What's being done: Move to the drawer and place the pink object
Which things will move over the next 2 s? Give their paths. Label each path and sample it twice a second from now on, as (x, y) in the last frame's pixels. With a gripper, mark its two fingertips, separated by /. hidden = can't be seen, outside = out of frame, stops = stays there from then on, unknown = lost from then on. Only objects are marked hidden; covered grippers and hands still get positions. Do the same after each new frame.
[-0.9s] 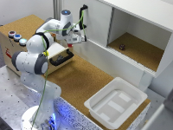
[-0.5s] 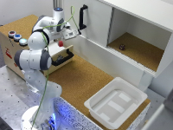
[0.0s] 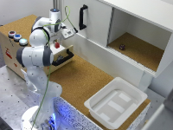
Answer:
pink block: (57, 45) (56, 48) (55, 49) (54, 50) (54, 50)
gripper: (58, 41)/(55, 43) (57, 44)/(54, 45) (57, 43)/(53, 45) (59, 40)/(51, 44) (62, 41)/(53, 45)

